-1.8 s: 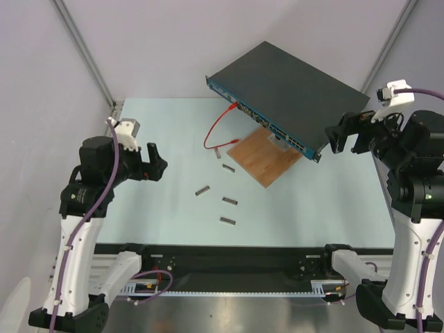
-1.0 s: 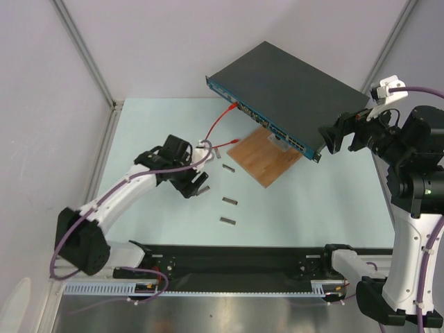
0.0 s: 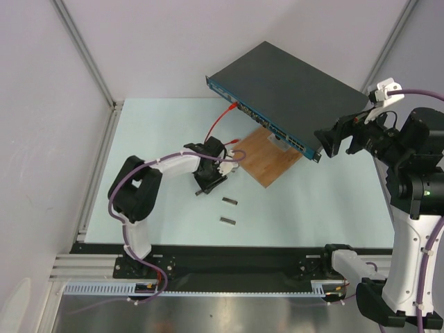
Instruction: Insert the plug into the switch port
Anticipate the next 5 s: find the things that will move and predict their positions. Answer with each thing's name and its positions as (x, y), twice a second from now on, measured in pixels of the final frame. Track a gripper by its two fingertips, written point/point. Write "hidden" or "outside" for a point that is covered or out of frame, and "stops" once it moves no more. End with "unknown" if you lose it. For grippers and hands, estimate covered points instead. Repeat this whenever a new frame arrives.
small metal transceiver plug: (203, 190) (203, 188) (195, 162) (190, 144) (186, 128) (197, 142) (210, 159) (214, 177) (211, 178) stops
robot's left gripper: (205, 187)/(209, 193) (207, 192)/(207, 192) (203, 158)/(203, 158) (172, 121)/(172, 121) (181, 117)/(181, 117) (182, 119)/(182, 119) (174, 132)/(191, 146) (187, 165)/(194, 180) (195, 173)/(200, 187) (202, 170)/(207, 184) (208, 179)/(208, 179)
robot's right gripper: (317, 130)/(345, 117) (315, 129)/(342, 117) (298, 121)/(322, 108) (223, 136)/(242, 112) (183, 142)/(198, 119) (182, 129)/(183, 128) (213, 137)/(214, 136) (219, 167)/(219, 166) (214, 164)/(214, 163) stops

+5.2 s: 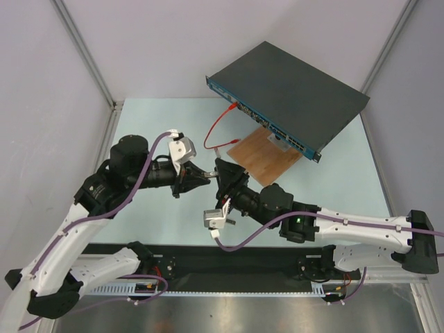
small metal transceiver plug: (210, 175) (215, 160) (225, 141) (254, 146) (261, 149) (269, 144) (275, 139) (274, 137) stops
robot's left gripper: (209, 178)/(210, 179) (212, 165)/(213, 166) (222, 146)/(223, 147) (251, 151)/(252, 152) (258, 152)/(259, 154) (266, 149)/(267, 150) (270, 145)/(272, 146) (270, 140)/(271, 141) stops
robot's right gripper: (215, 167)/(216, 160) (241, 161)/(250, 136) (278, 126)/(306, 109) (341, 120)/(361, 130) (336, 130)/(341, 147) (329, 127)/(332, 140) (327, 130)/(328, 139) stops

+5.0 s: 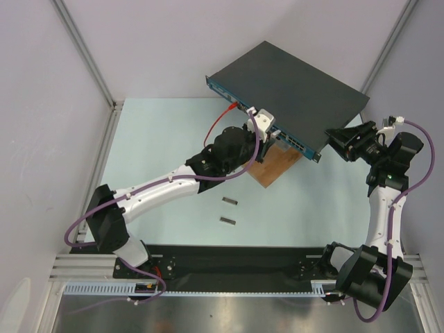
robot's left gripper: (272, 138)/(273, 139) (275, 137)/(276, 138) (278, 135)/(280, 137) (265, 139)/(272, 145) (271, 144)/(271, 144) (274, 137)/(274, 137) (277, 135)/(277, 135) (278, 134)/(278, 134) (267, 138)/(270, 141) (229, 176)/(234, 196) (221, 207)/(219, 224)
robot's right gripper: (327, 131)/(328, 139) (327, 131)/(328, 139) (327, 131)/(328, 139) (326, 131)/(327, 140) (326, 131)/(327, 140) (326, 132)/(327, 140) (326, 132)/(327, 140) (326, 132)/(328, 140) (327, 132)/(328, 140) (331, 133)/(334, 146) (349, 138)/(355, 150)

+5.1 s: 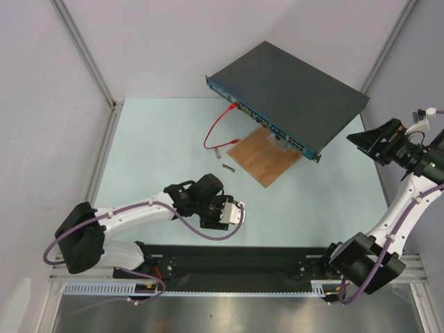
small metal transceiver plug: hidden hidden hidden hidden (238, 216) (239, 214) (237, 211) (237, 212) (237, 211) (238, 198) (225, 192)
robot's left gripper: (222, 210)/(219, 225) (228, 212)/(225, 224) (229, 218)/(227, 222) (229, 221)/(229, 221) (236, 217)/(236, 217) (237, 213)/(237, 213) (236, 215)/(236, 215) (236, 214)/(236, 214) (236, 213)/(236, 214) (211, 165)/(217, 177) (189, 173)/(194, 188)
robot's right gripper: (349, 136)/(359, 146) (344, 144)/(361, 151) (344, 143)/(361, 147) (333, 145)/(353, 140) (306, 191)/(320, 167) (297, 176)/(304, 153) (262, 209)/(257, 189) (247, 215)/(241, 201) (240, 211)/(240, 211) (243, 198)/(243, 197) (231, 191)/(231, 191)

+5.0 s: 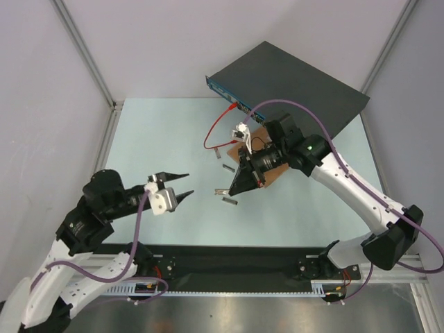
small metal transceiver plug: (223, 191) (217, 189) (220, 190) (223, 191) (233, 188) (257, 168) (275, 154) (278, 144) (280, 140) stops
robot's left gripper: (191, 175)/(194, 189) (208, 185)/(208, 198) (213, 186)/(213, 193) (215, 188)/(215, 190) (224, 191)/(224, 193) (253, 170)/(254, 172) (268, 160)/(269, 161) (272, 151)/(274, 152) (274, 146)/(276, 147) stops
robot's right gripper: (230, 192)/(230, 192) (223, 190)/(223, 190) (222, 190)/(222, 190) (223, 190)/(223, 186) (243, 142)/(252, 129) (319, 121)/(338, 123) (339, 133)/(345, 149) (328, 131)/(331, 141) (328, 135)/(330, 140) stops

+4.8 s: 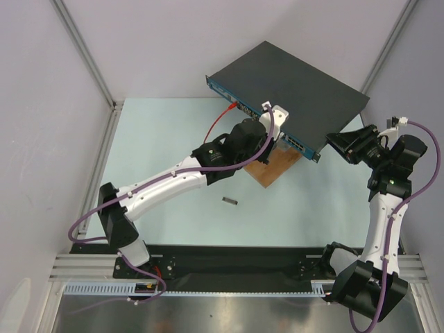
robot's left gripper: (273, 143)/(275, 144) (273, 143)/(274, 144) (273, 146)/(274, 147) (273, 147)/(274, 148) (269, 150)/(271, 151) (266, 151)/(268, 152) (273, 150)/(274, 152) (275, 147)/(276, 149) (271, 140)/(277, 149) (270, 141)/(276, 150) (270, 146)/(277, 155)
robot's right gripper: (328, 135)/(330, 140) (328, 135)/(330, 140) (327, 135)/(330, 140) (327, 135)/(330, 140) (328, 135)/(331, 138) (341, 135)/(353, 144) (292, 134)/(298, 132) (279, 136)/(280, 136) (277, 136)/(277, 136) stops

